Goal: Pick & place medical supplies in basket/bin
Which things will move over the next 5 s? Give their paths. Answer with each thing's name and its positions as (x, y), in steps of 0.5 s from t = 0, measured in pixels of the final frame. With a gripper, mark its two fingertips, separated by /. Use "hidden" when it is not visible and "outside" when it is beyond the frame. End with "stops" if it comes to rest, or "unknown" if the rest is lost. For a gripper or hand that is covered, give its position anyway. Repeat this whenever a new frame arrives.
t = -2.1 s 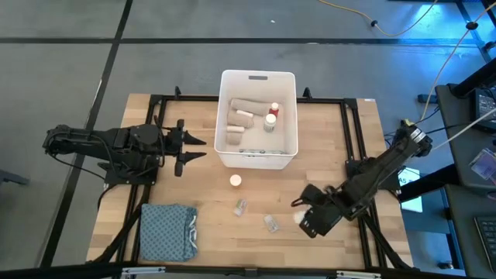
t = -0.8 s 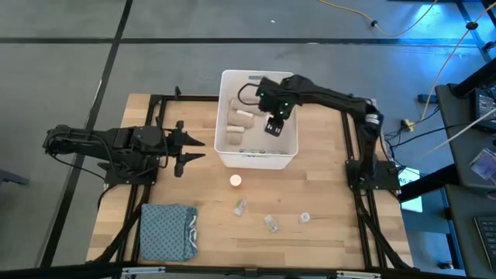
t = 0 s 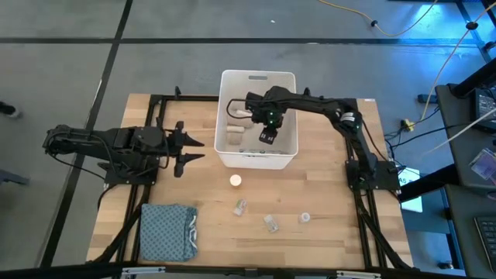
robot's right gripper: (271, 136)/(274, 130) (269, 136)/(273, 129) (271, 135)/(276, 125) (264, 132)/(270, 121) (272, 189)/(275, 173) (304, 222)/(315, 213) (304, 219)/(315, 211) (299, 221)/(309, 213) (301, 221)/(308, 215) (301, 217)/(305, 212) (284, 171)/(288, 164)

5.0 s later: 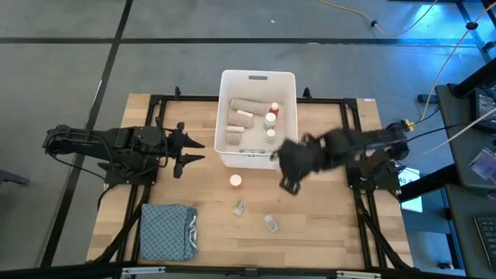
robot's left gripper: (205, 148)/(205, 156) (203, 150)/(204, 158) (202, 150)/(203, 159) (202, 150)/(203, 159) (202, 151)/(203, 159) (202, 151)/(203, 159) (202, 150)/(203, 159) (202, 150)/(203, 159) (203, 155)/(202, 164) (206, 174)/(201, 183) (207, 186)/(201, 194)
robot's right gripper: (284, 171)/(288, 164) (264, 118)/(268, 112) (264, 129)/(267, 124) (263, 137)/(265, 132) (261, 138)/(264, 132) (263, 141)/(267, 132) (259, 133)/(265, 124) (258, 147)/(263, 134) (272, 201)/(278, 187) (273, 204)/(281, 191) (282, 205)/(292, 194)

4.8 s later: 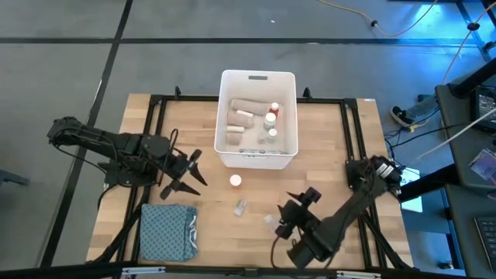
robot's left gripper: (207, 186)/(201, 194) (213, 182)/(208, 191) (234, 176)/(229, 191) (251, 181)/(245, 201) (239, 166)/(248, 183) (239, 175)/(252, 187) (230, 178)/(246, 187) (230, 173)/(246, 180) (228, 179)/(244, 185) stops
robot's right gripper: (279, 204)/(288, 193) (290, 196)/(300, 186) (298, 195)/(304, 184) (295, 219)/(295, 204) (300, 213)/(299, 198) (306, 220)/(303, 206) stops

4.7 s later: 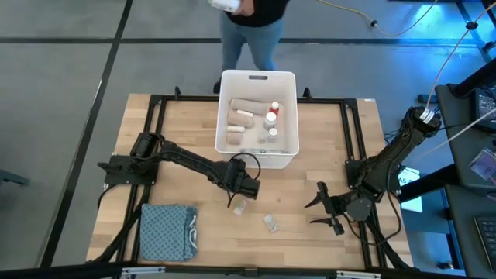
clear vial with white cap: (240, 207) (240, 207) (240, 207) (240, 207) (240, 207) (240, 207) (242, 214) (243, 218) (243, 221) stops
robot's left gripper: (228, 179)/(243, 186) (230, 180)/(246, 186) (230, 179)/(246, 186) (231, 180)/(245, 185) (232, 180)/(244, 184) (234, 181)/(243, 184) (240, 195)/(249, 199) (258, 189)/(264, 196) (260, 138)/(267, 146) (258, 106)/(263, 114) (255, 113)/(260, 121)
robot's right gripper: (310, 222)/(305, 208) (310, 222)/(305, 208) (311, 223)/(306, 209) (311, 223)/(306, 209) (311, 223)/(306, 210) (311, 223)/(306, 210) (311, 223)/(306, 210) (311, 223)/(306, 210) (311, 223)/(306, 209) (306, 216)/(304, 202) (304, 210)/(302, 196)

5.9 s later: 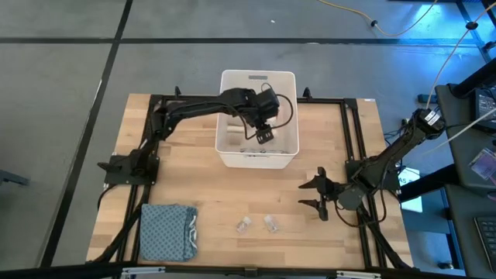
robot's left gripper: (264, 122)/(268, 131) (264, 129)/(267, 137) (262, 125)/(266, 133) (271, 123)/(275, 131) (274, 128)/(278, 136) (269, 122)/(272, 130) (260, 122)/(265, 130) (264, 126)/(268, 133) (272, 118)/(276, 125) (281, 115)/(285, 122) (280, 118)/(283, 125)

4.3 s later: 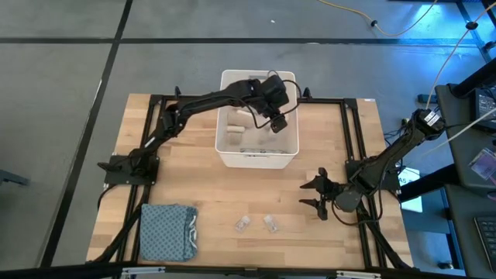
robot's left gripper: (281, 115)/(285, 122) (281, 116)/(284, 123) (278, 122)/(282, 129) (278, 122)/(282, 130) (278, 126)/(283, 134) (285, 120)/(290, 129) (298, 111)/(302, 122) (301, 123)/(302, 136) (301, 127)/(301, 141) (301, 127)/(302, 141) (285, 129)/(283, 147)
robot's right gripper: (299, 200)/(300, 188) (299, 200)/(300, 188) (299, 200)/(300, 188) (299, 200)/(300, 188) (299, 200)/(300, 188) (295, 187)/(298, 176) (288, 171)/(291, 159) (277, 155)/(283, 143) (275, 155)/(281, 143) (276, 154)/(281, 142) (276, 160)/(281, 147)

